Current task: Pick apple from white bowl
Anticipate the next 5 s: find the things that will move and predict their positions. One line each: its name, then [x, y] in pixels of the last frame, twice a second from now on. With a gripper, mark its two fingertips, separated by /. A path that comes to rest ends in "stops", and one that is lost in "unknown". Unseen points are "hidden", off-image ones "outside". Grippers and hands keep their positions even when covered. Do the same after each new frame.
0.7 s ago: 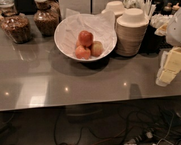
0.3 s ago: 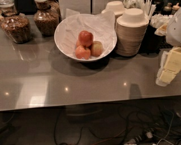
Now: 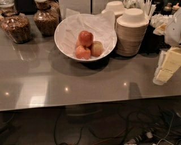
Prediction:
robot gripper with yellow fingers: [158, 82]/[154, 32] [141, 74]/[145, 28] [123, 65]/[130, 20] [103, 55]/[112, 11] [89, 48]/[100, 8] [85, 45]/[96, 9] [85, 43]/[96, 13] [83, 45]/[94, 17] [82, 48]/[91, 22] [81, 50]/[90, 27] [82, 48]/[89, 31]

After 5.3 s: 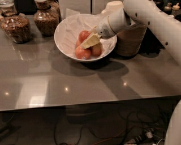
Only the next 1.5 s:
red apple: [86, 38] [87, 38] [94, 37] [101, 38]
robot gripper with yellow fingers: [82, 47]/[88, 33] [84, 47]/[88, 34] [91, 47]/[96, 32] [98, 48]/[103, 32]

